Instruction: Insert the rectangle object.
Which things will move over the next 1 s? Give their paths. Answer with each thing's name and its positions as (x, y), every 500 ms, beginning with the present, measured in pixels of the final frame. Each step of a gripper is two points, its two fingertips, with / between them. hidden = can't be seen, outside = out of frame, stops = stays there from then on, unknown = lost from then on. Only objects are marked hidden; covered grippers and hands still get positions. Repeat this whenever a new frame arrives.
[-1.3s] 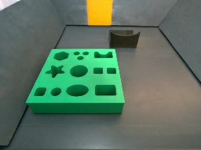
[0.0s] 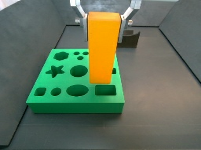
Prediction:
orange rectangular block: (103, 48) (109, 59) (112, 74)
robot gripper: (86, 41)/(119, 43) (93, 53)/(126, 54) (97, 68)/(128, 69)

